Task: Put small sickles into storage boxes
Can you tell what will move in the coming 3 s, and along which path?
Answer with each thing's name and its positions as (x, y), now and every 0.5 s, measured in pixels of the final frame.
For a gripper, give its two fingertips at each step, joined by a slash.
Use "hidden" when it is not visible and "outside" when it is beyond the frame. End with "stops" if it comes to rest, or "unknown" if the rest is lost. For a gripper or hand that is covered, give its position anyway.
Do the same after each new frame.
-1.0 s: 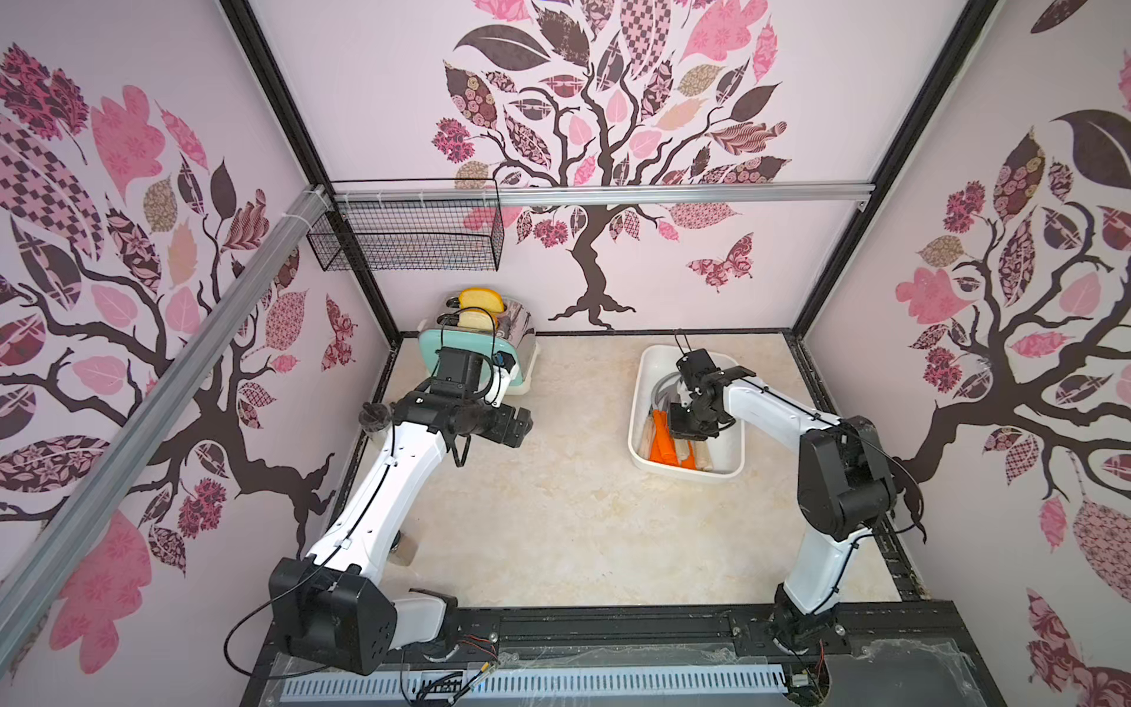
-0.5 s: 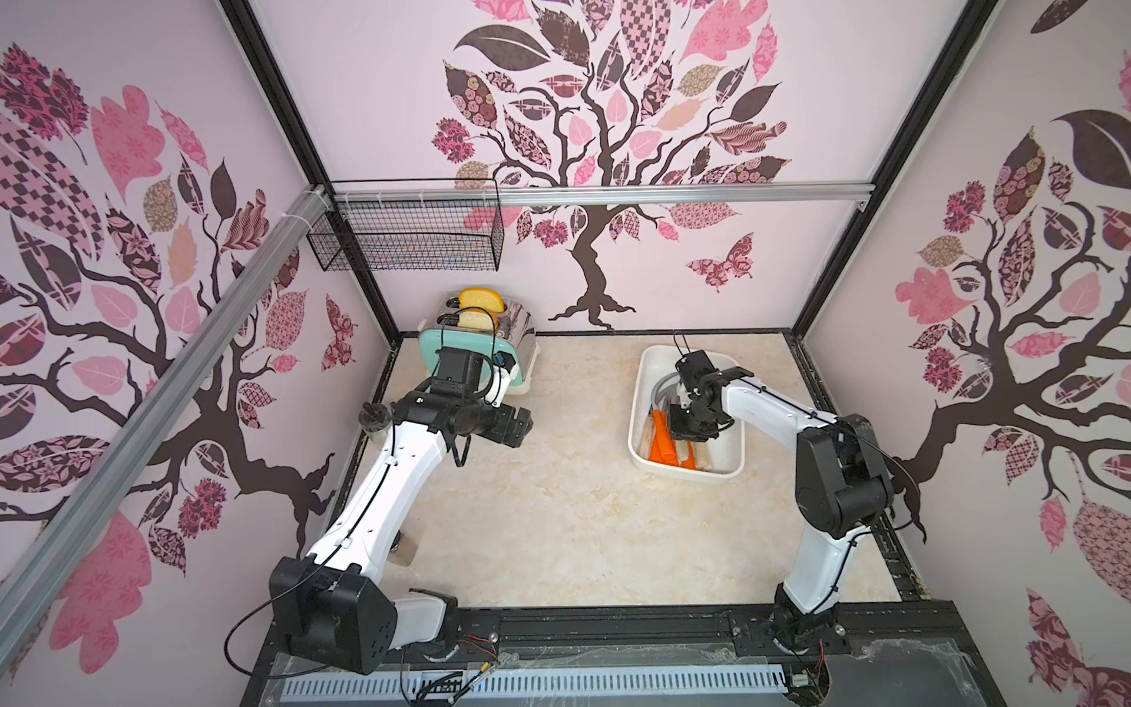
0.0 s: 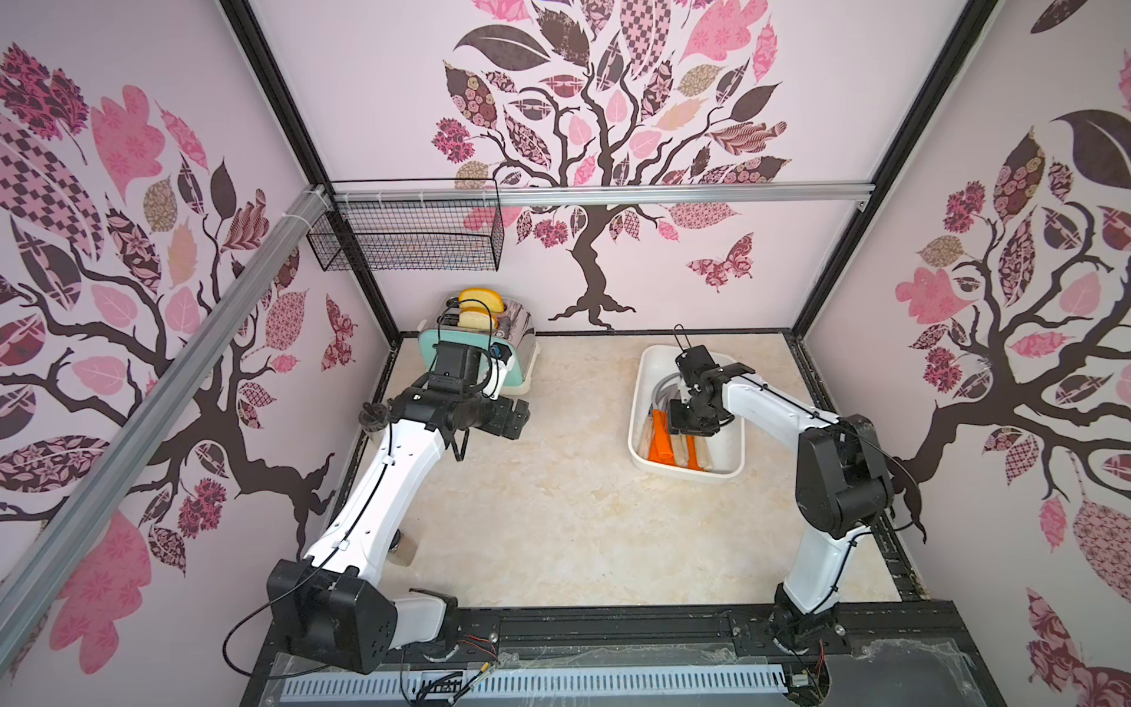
robot's left gripper: (484, 401)/(527, 416) (427, 390)/(475, 388) (430, 433)/(474, 428) stops
robot's right gripper: (669, 430)/(689, 432) (680, 390)/(722, 396) (716, 410)/(760, 414) (748, 425)/(793, 436) (726, 429)/(767, 434) (722, 419)/(764, 423) (722, 419)/(763, 423)

